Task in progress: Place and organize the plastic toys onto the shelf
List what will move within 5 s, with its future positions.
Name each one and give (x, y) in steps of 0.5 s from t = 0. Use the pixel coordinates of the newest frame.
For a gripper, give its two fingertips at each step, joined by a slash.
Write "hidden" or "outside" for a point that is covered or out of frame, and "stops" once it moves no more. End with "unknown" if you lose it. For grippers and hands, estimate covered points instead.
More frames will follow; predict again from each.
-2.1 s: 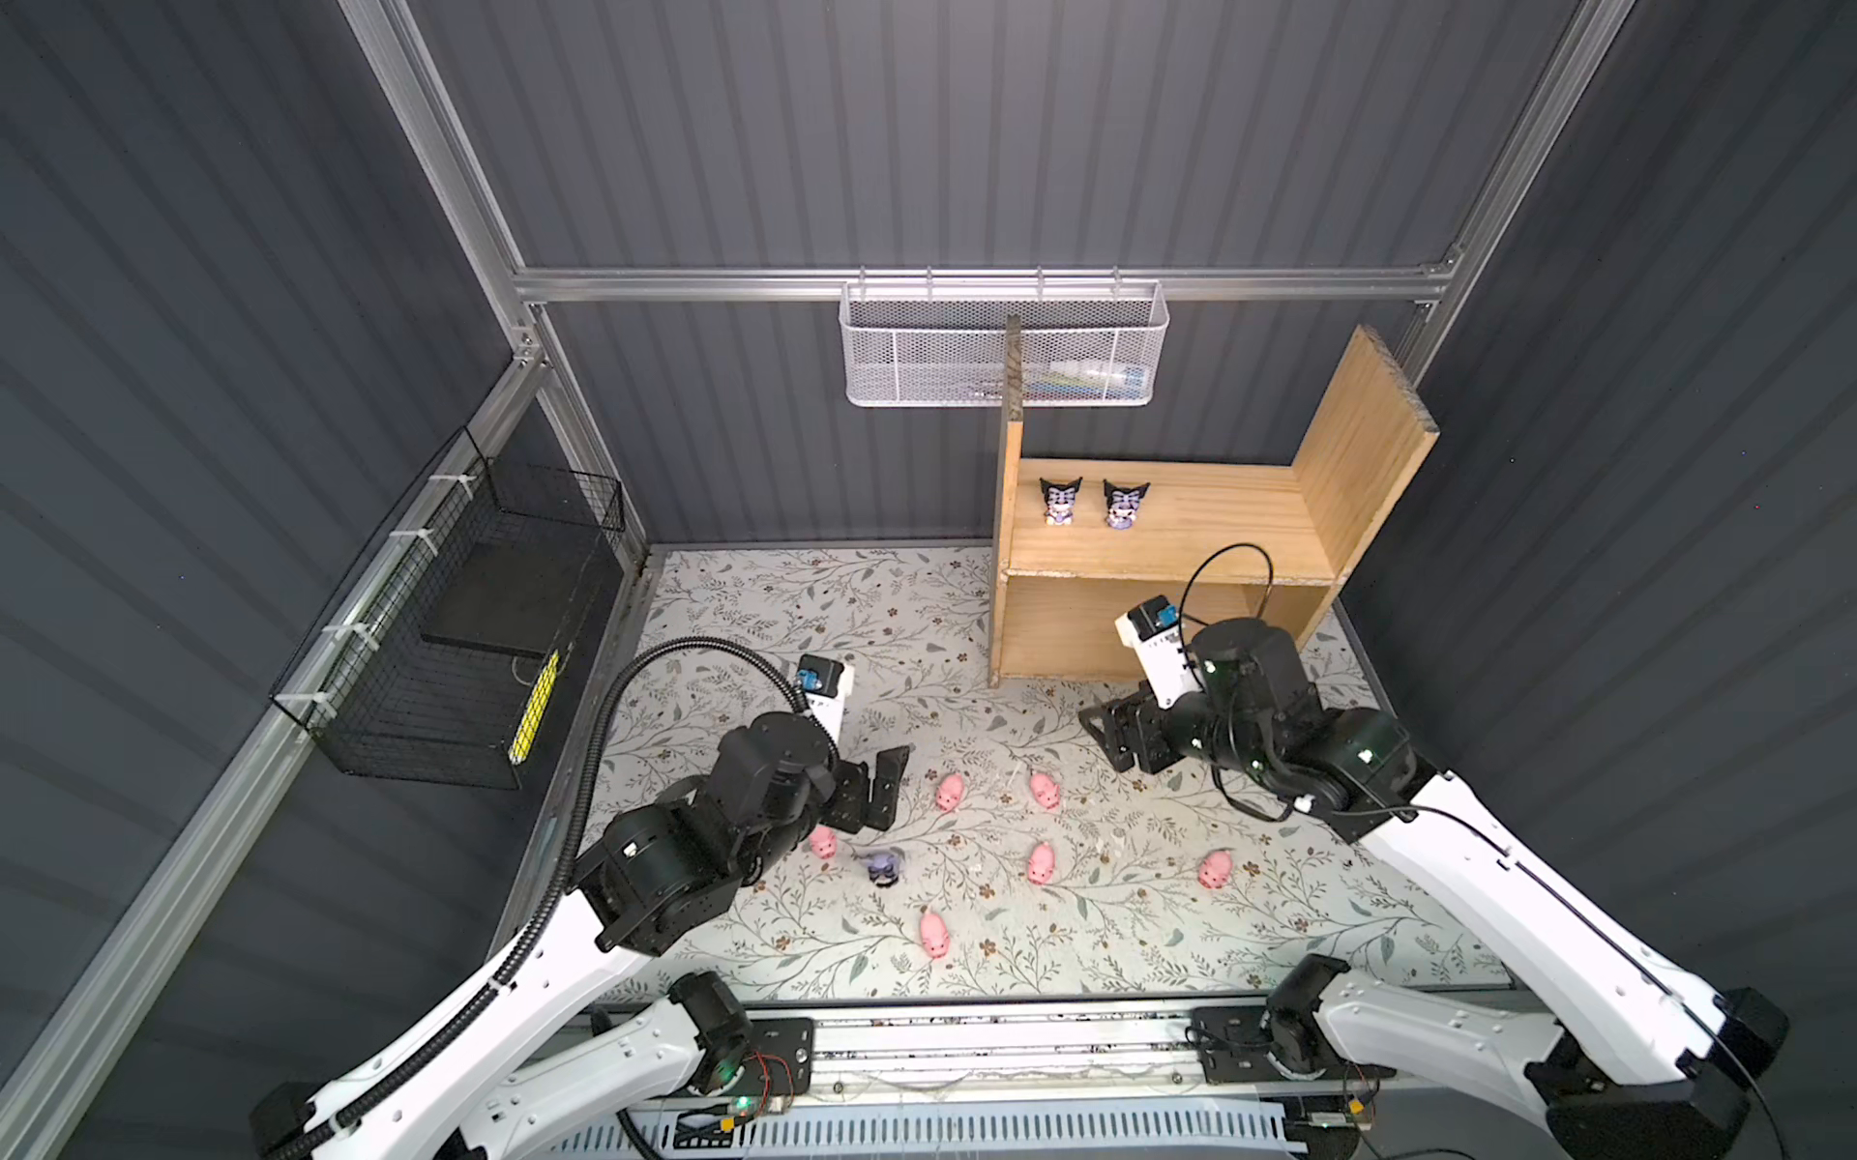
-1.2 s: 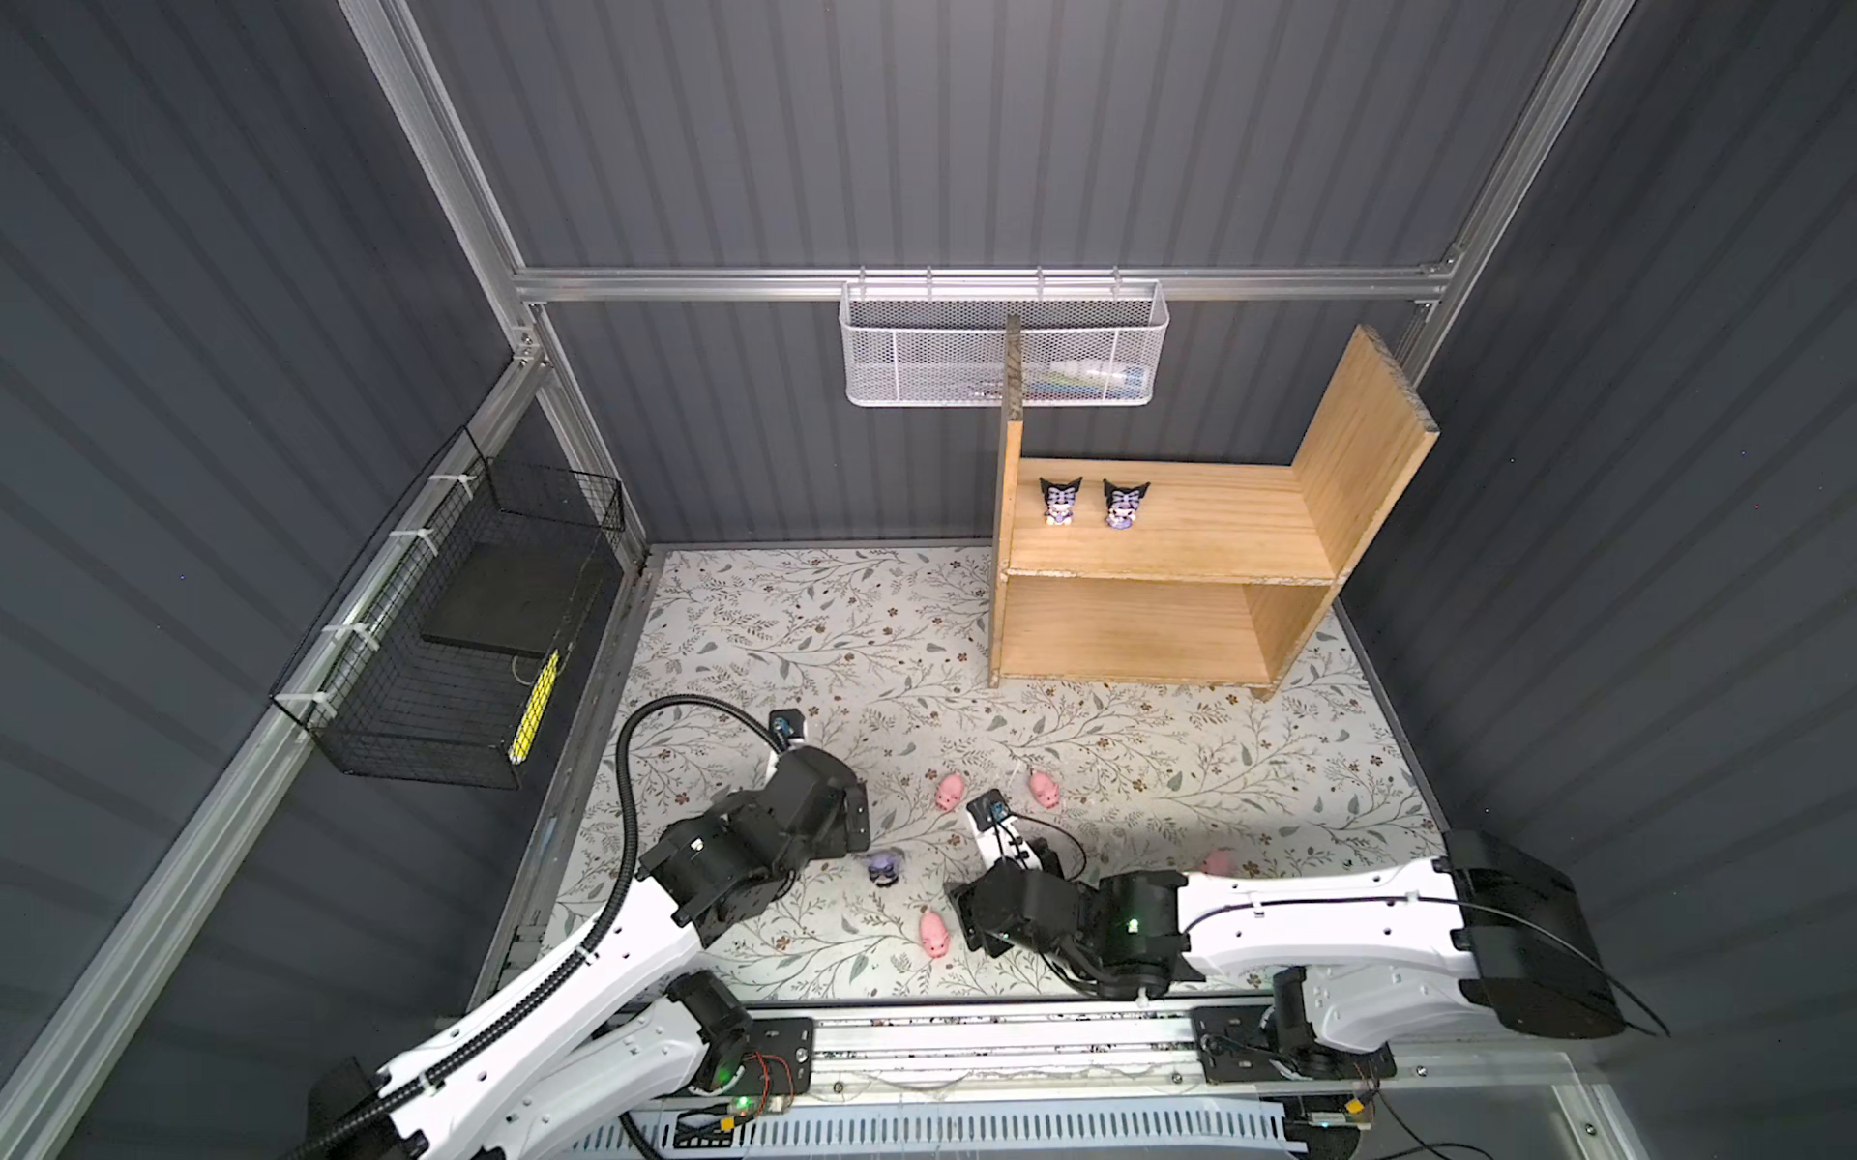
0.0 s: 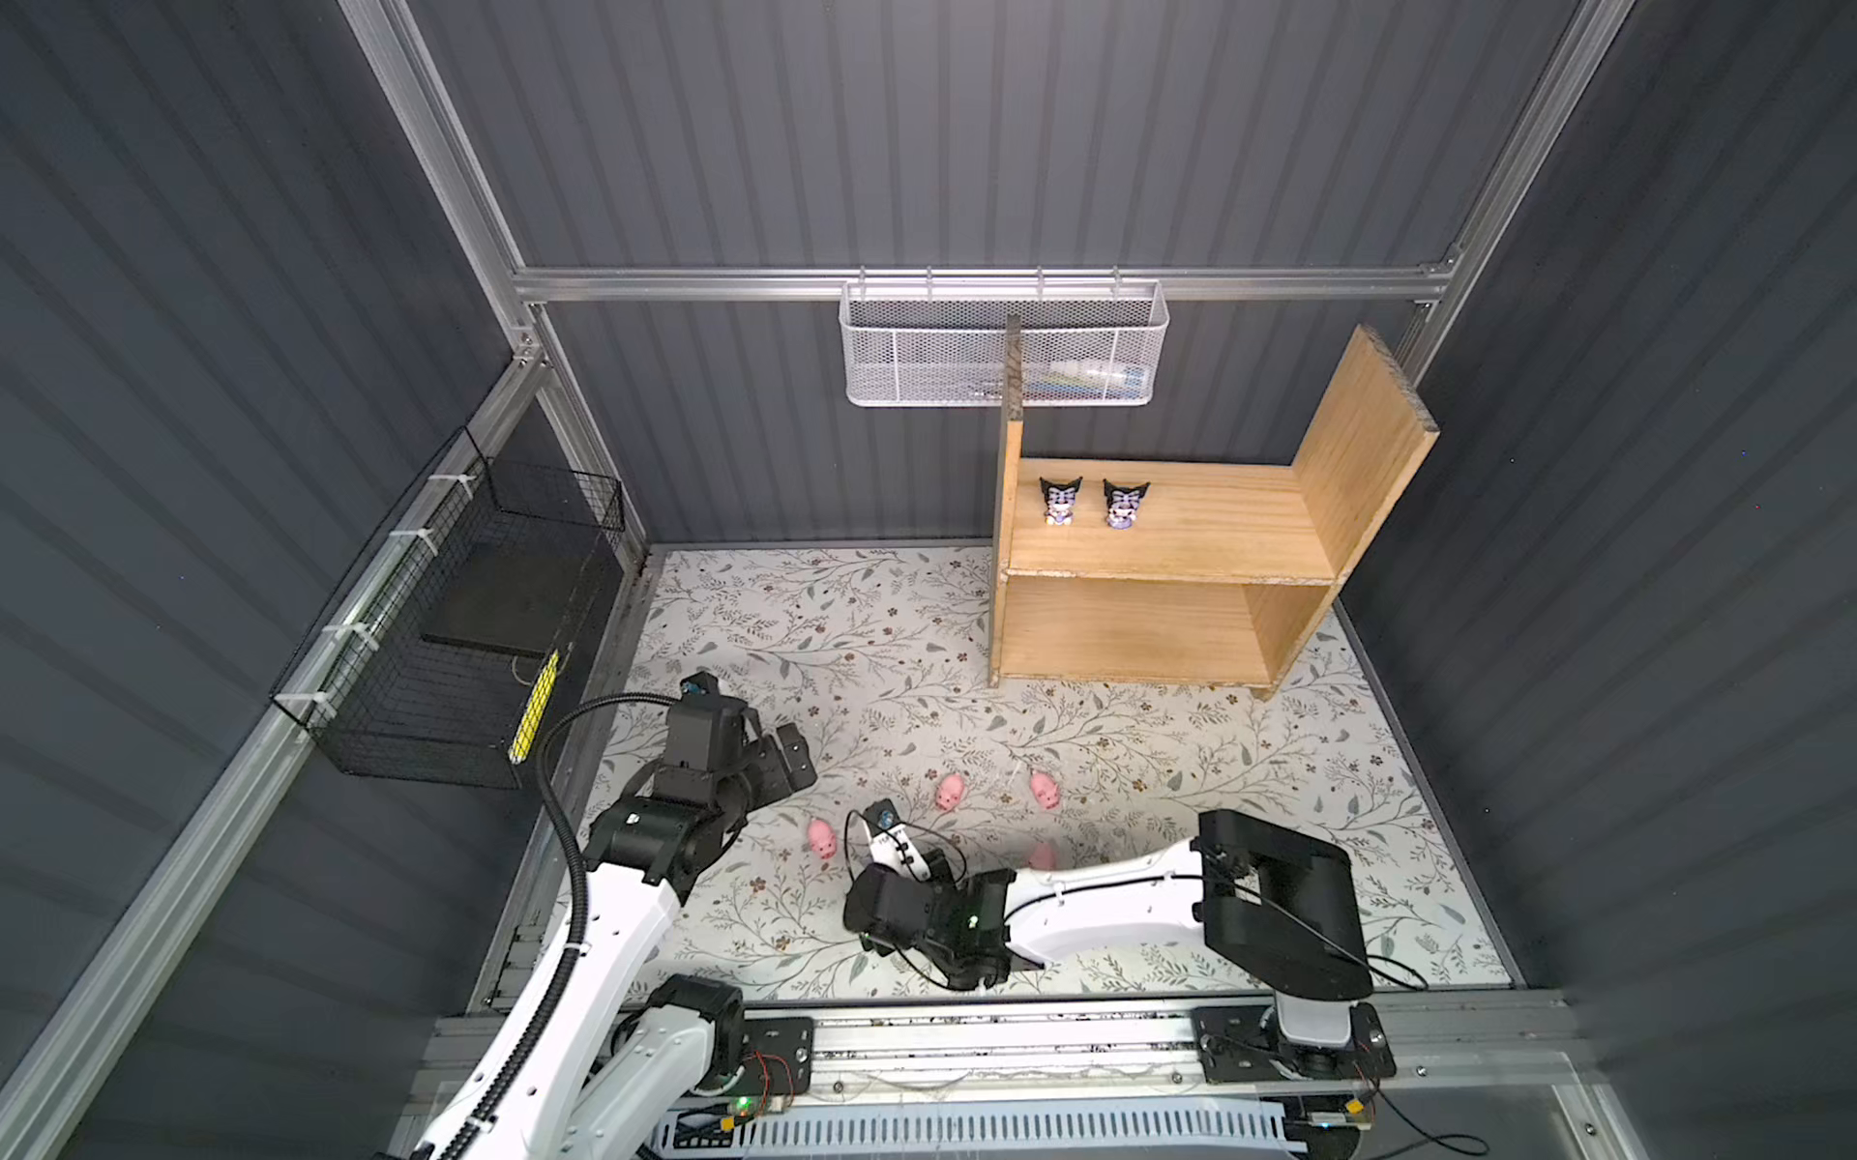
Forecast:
robot's left gripper: (729, 773)/(803, 743) (727, 771)/(801, 742) (727, 771)/(801, 742) (726, 770)/(801, 741) (732, 770)/(806, 742) (776, 742)/(845, 724) (887, 702)/(957, 710) (941, 655)/(1012, 682) (954, 651)/(1022, 683) (961, 639)/(1029, 671) (962, 637)/(1030, 670)
robot's right gripper: (853, 895)/(905, 868) (857, 881)/(906, 857) (857, 875)/(898, 856) (866, 866)/(890, 856) (884, 861)/(900, 850) (967, 785)/(982, 773) (1124, 651)/(1142, 643) (1189, 527)/(1207, 522) (1185, 518)/(1201, 513) stops

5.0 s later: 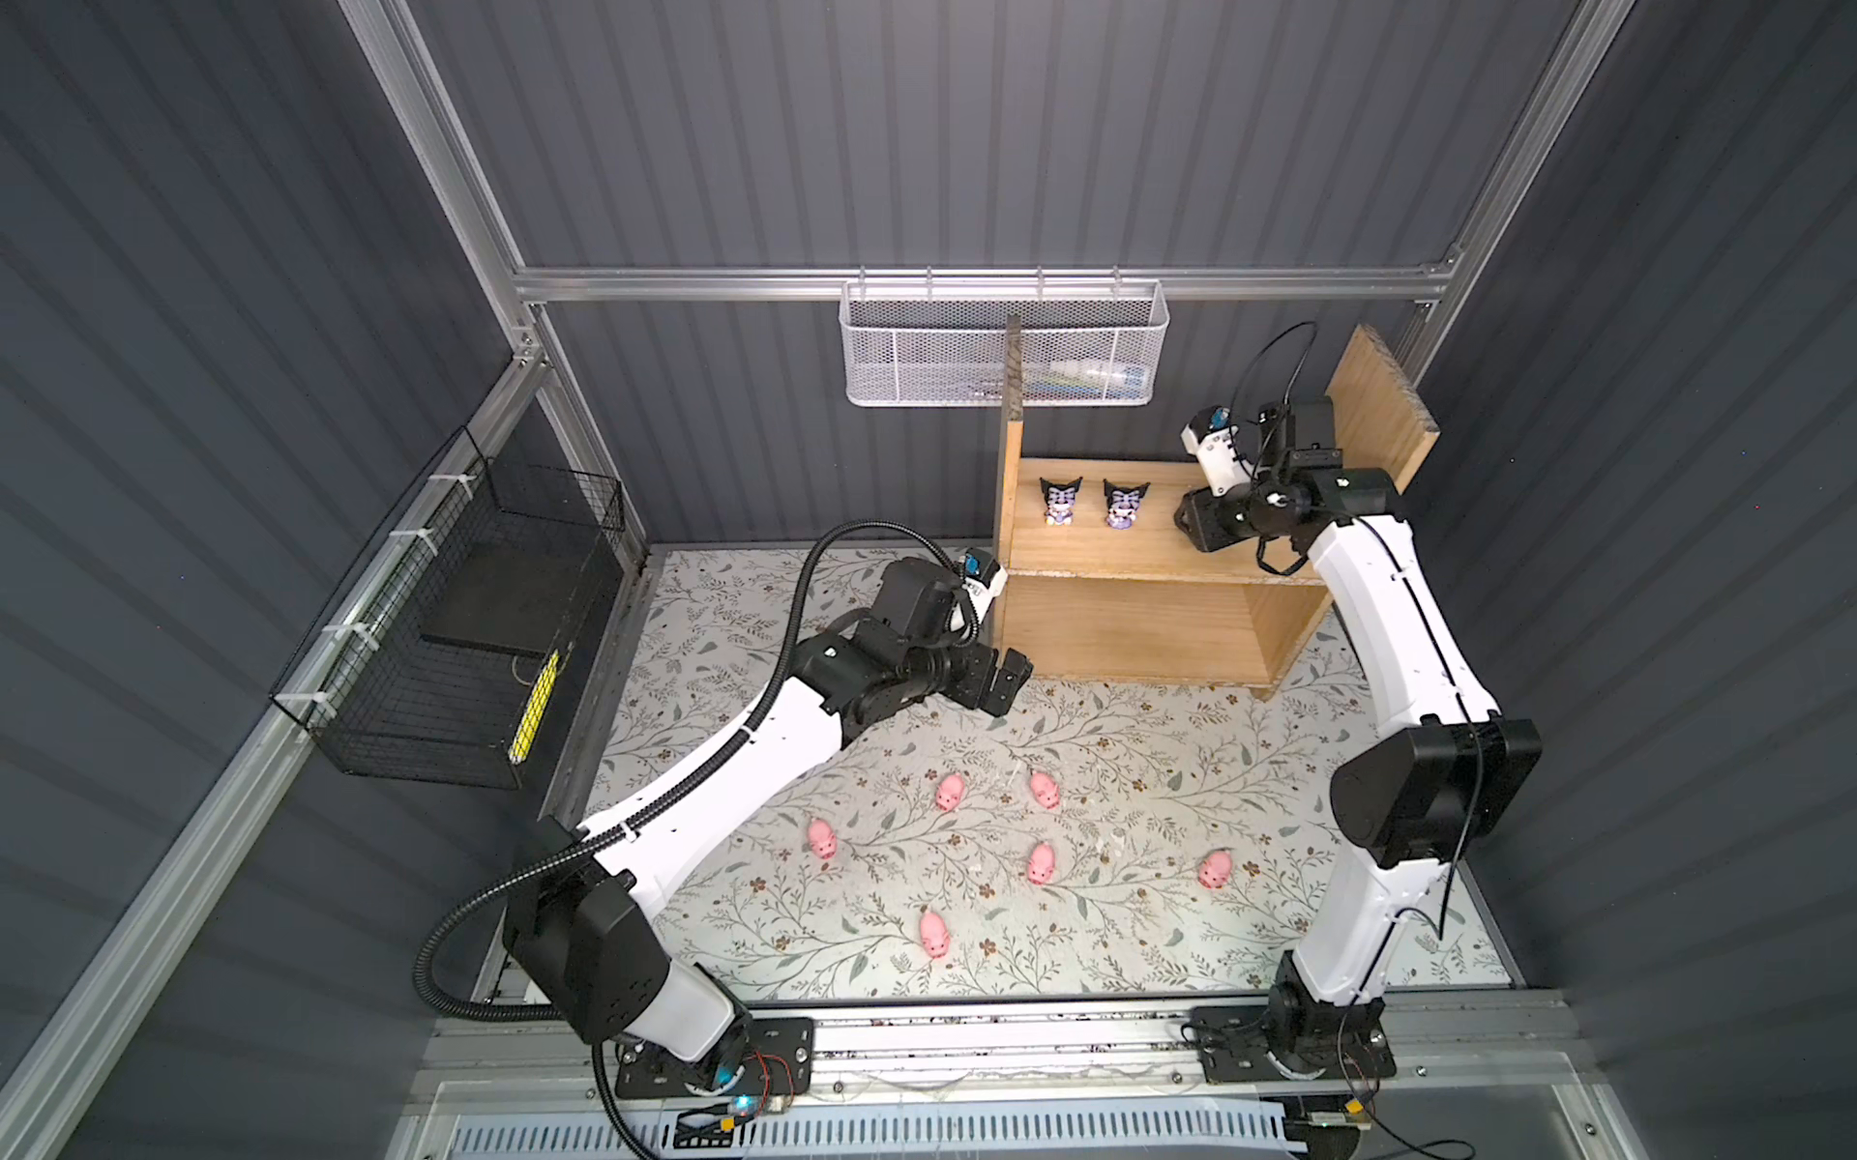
robot's left gripper: (962, 637)/(1030, 670) (962, 636)/(1030, 669) (958, 644)/(1026, 677) (954, 643)/(1022, 677) (952, 641)/(1020, 676) (952, 640)/(1020, 676) (952, 640)/(1019, 677) (938, 637)/(1008, 675) (884, 680)/(959, 710) (859, 776)/(932, 790) (870, 800)/(943, 811)
robot's right gripper: (1175, 520)/(1197, 513) (1170, 522)/(1204, 511) (1169, 527)/(1215, 514) (1180, 537)/(1230, 525) (1194, 541)/(1246, 530) (1204, 540)/(1257, 530) (1207, 539)/(1263, 530) (1219, 537)/(1286, 529) (1154, 621)/(1234, 601) (1108, 798)/(1172, 779) (1087, 832)/(1137, 820)

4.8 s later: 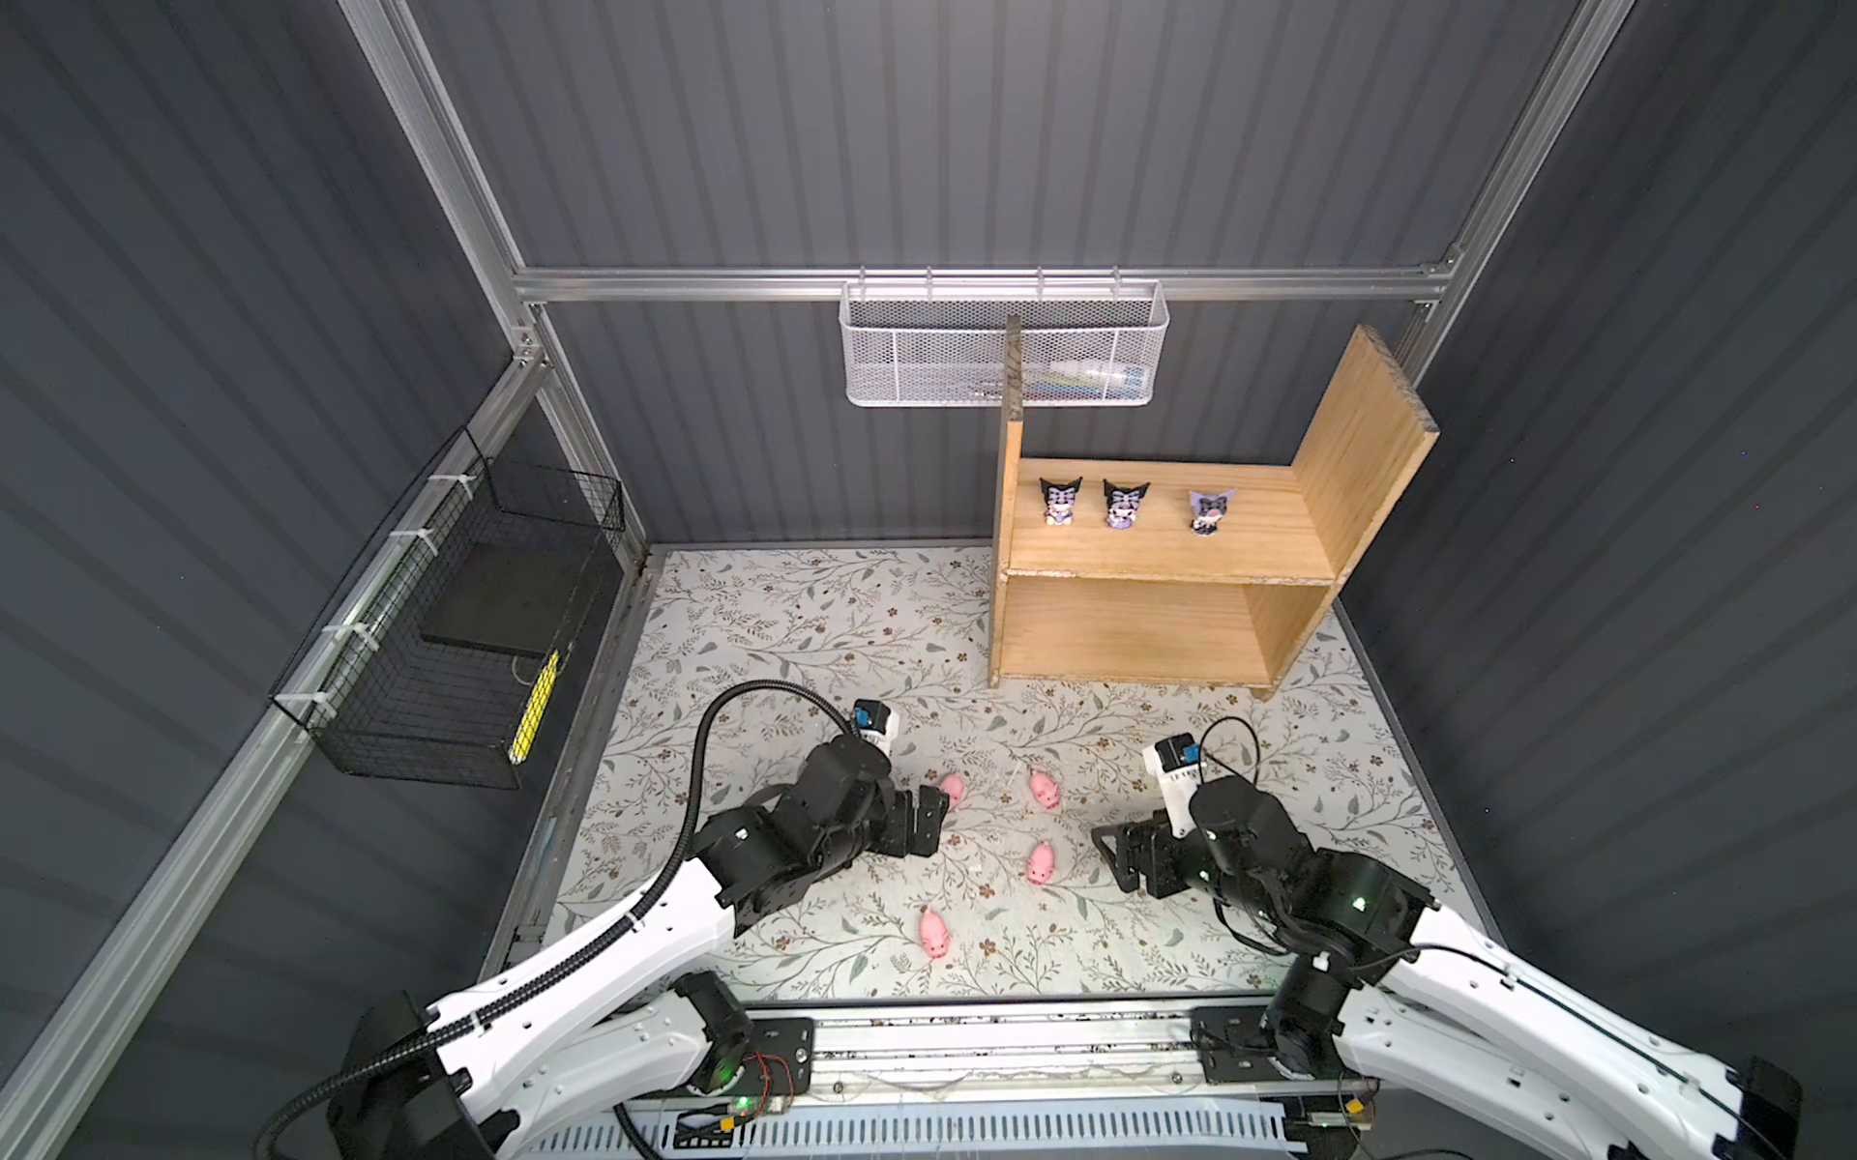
pink toy pig: (1042, 789) (1042, 789) (1042, 789) (1042, 789) (1042, 789) (1042, 789) (1042, 789) (1042, 789) hidden (1033, 728) hidden
robot's left gripper: (874, 788)/(947, 801) (874, 799)/(947, 810) (889, 771)/(961, 786) (888, 772)/(961, 787) (896, 779)/(969, 794) (897, 786)/(968, 798) (909, 792)/(977, 806) (913, 788)/(981, 804) (911, 789)/(979, 806) (910, 778)/(979, 794) (903, 769)/(973, 787)
robot's right gripper: (1094, 834)/(1152, 818) (1073, 824)/(1121, 814) (1054, 807)/(1100, 797) (1044, 804)/(1080, 797) (1031, 813)/(1069, 806) (1026, 808)/(1066, 799) (1026, 801)/(1061, 792) (1031, 795)/(1064, 788) (1033, 789)/(1052, 786) (1025, 720)/(1044, 717) (1033, 671)/(1052, 670)

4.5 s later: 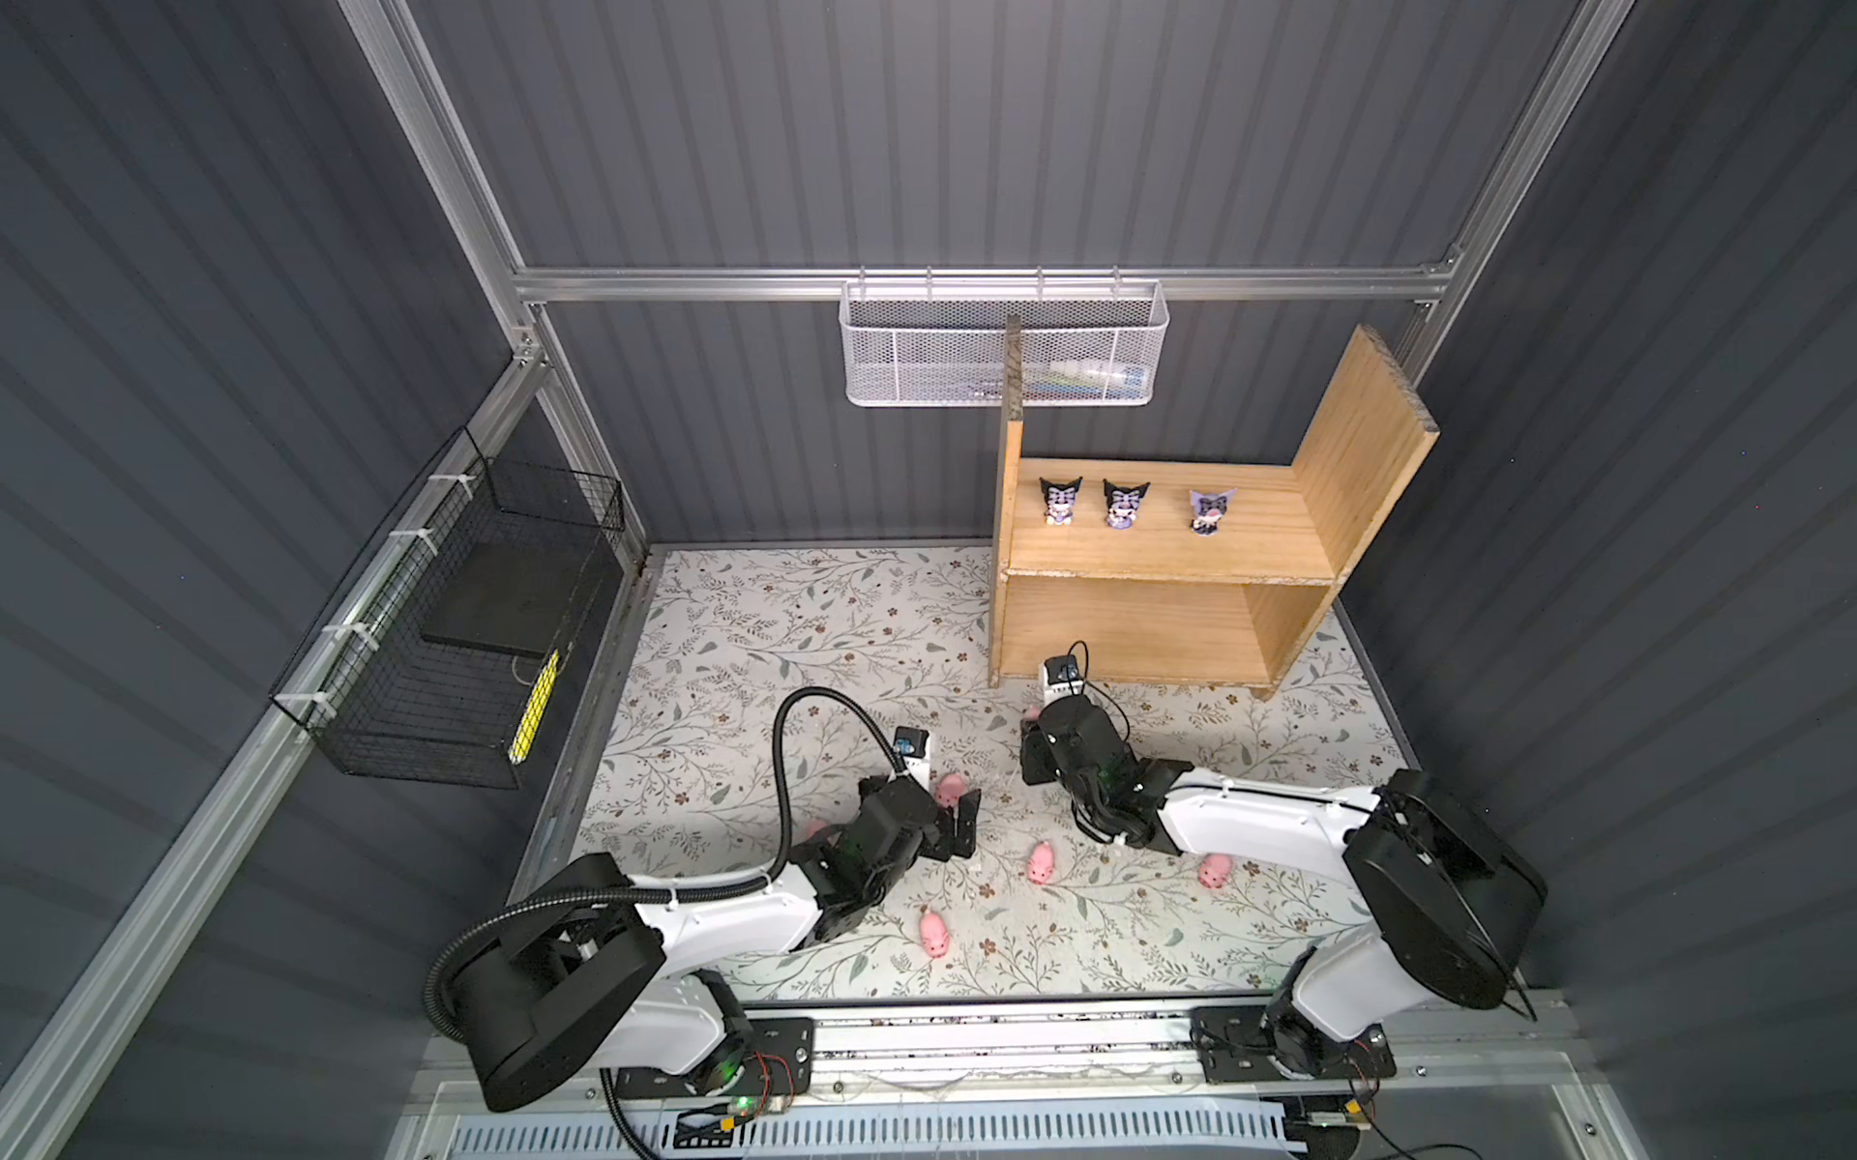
pink toy pig: (1033, 728) hidden hidden hidden hidden hidden (1030, 644) stops
robot's left gripper: (910, 779)/(979, 795) (903, 770)/(973, 787) (894, 770)/(965, 790) (887, 767)/(959, 788) (881, 769)/(953, 791) (877, 775)/(950, 796) (876, 777)/(948, 799) (879, 785)/(950, 806) (882, 809)/(953, 831) (877, 836)/(950, 867) (840, 838)/(917, 863)
robot's right gripper: (1024, 725)/(1043, 722) (1034, 673)/(1053, 672) (1026, 650)/(1044, 650) (1021, 648)/(1040, 648) (1014, 645)/(1043, 644) (1014, 646)/(1054, 646) (1022, 666)/(1068, 665) (1014, 709)/(1066, 703) (996, 779)/(1063, 764) (1013, 837)/(1076, 825) (1028, 863)/(1089, 854)

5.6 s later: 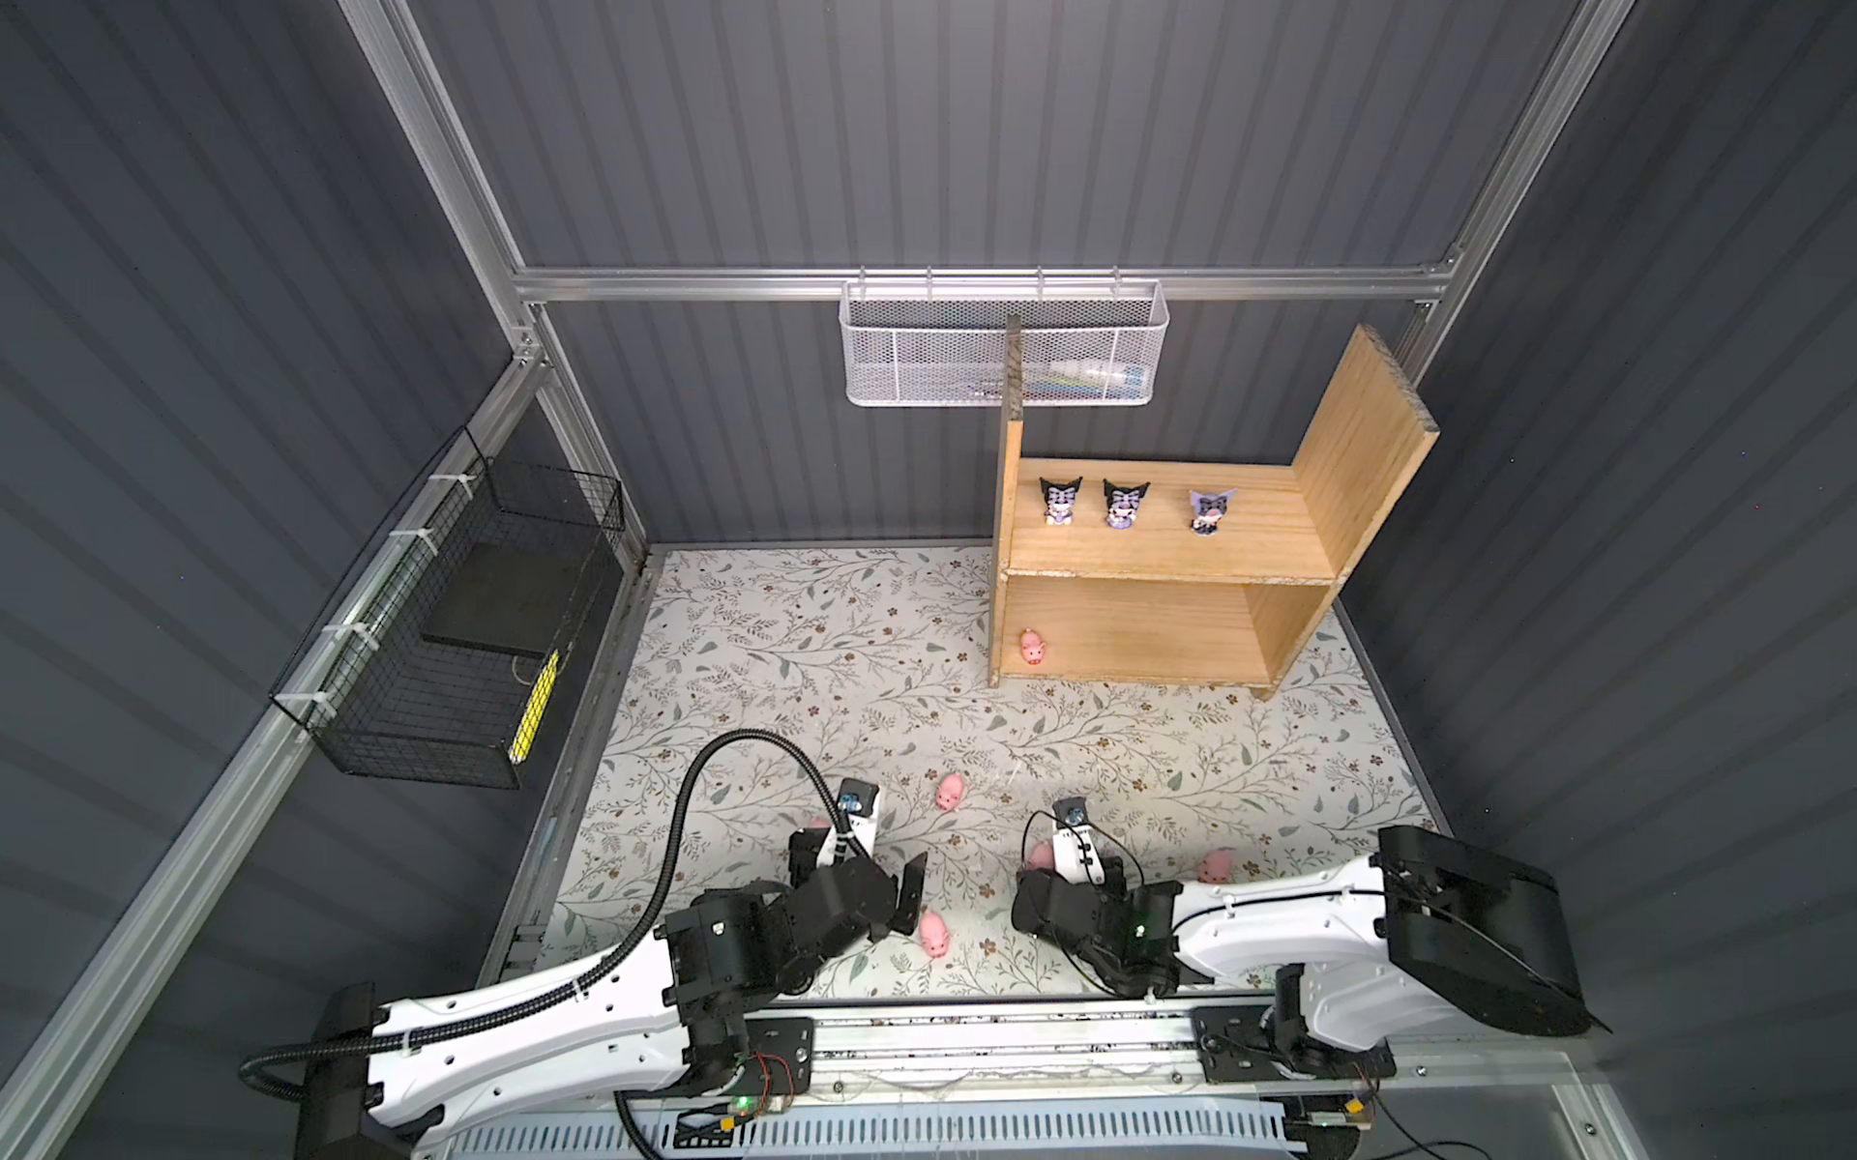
robot's left gripper: (846, 832)/(924, 858) (843, 830)/(922, 854) (843, 829)/(921, 854) (839, 828)/(917, 851) (839, 829)/(918, 853) (840, 831)/(919, 855) (852, 827)/(930, 853) (872, 821)/(947, 854) (880, 804)/(956, 838) stops
robot's right gripper: (1021, 872)/(1080, 862) (1011, 872)/(1059, 864) (1007, 865)/(1042, 860) (1013, 864)/(1039, 860) (1020, 867)/(1042, 863) (1033, 836)/(1055, 832) (1074, 757)/(1097, 757) (1068, 683)/(1088, 683) (1059, 664)/(1079, 662) (1058, 650)/(1079, 648) (1055, 649)/(1079, 648)

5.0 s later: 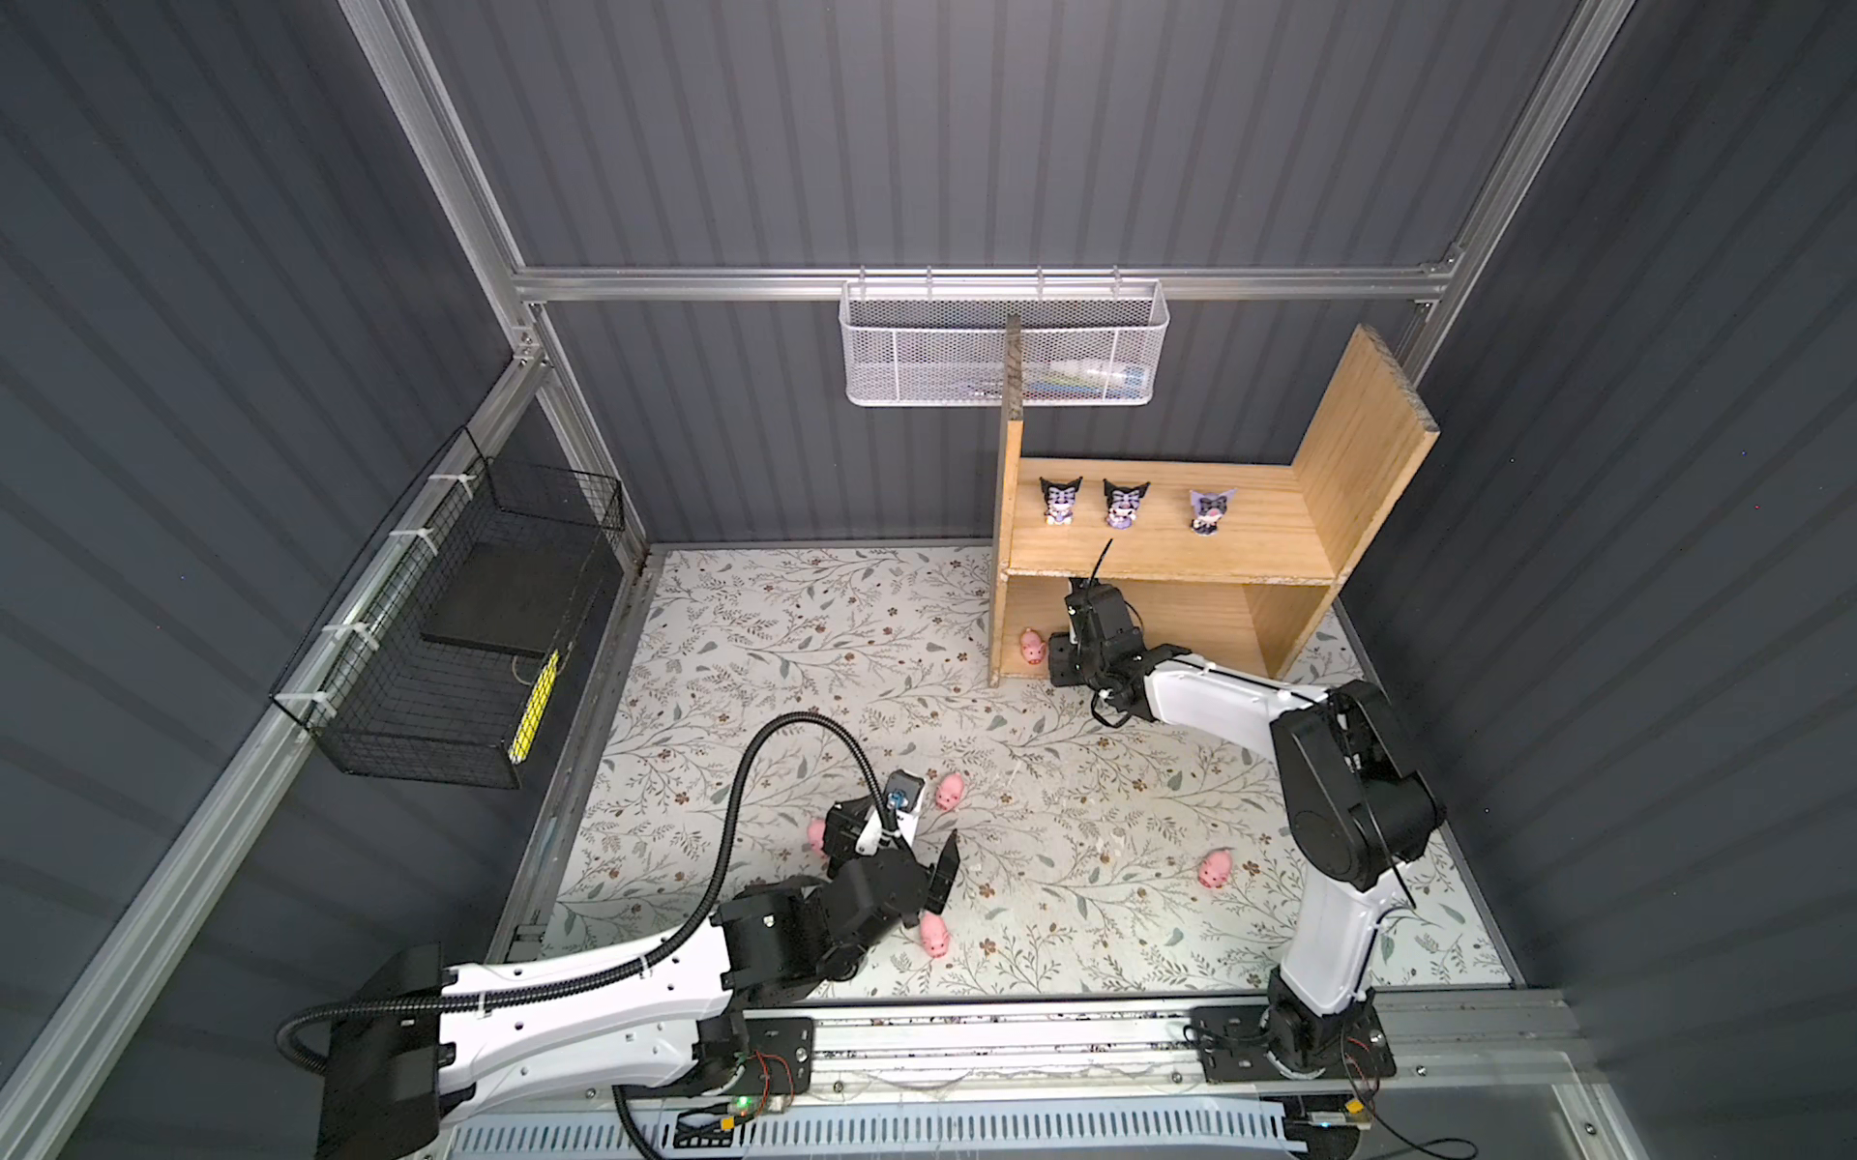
robot's left gripper: (877, 799)/(953, 834) (874, 800)/(951, 834) (874, 806)/(950, 840) (879, 816)/(954, 850) (886, 828)/(960, 858) (908, 831)/(981, 863) (914, 831)/(987, 864) (909, 827)/(982, 860) stops
robot's right gripper: (1055, 649)/(1079, 647) (1053, 649)/(1086, 647) (1063, 654)/(1101, 653) (1091, 698)/(1136, 700) (1116, 748)/(1184, 754) (1167, 794)/(1236, 816) (1182, 822)/(1244, 852) (1179, 839)/(1233, 867) (1185, 841)/(1237, 872) (1177, 849)/(1214, 870) (1161, 839)/(1184, 850)

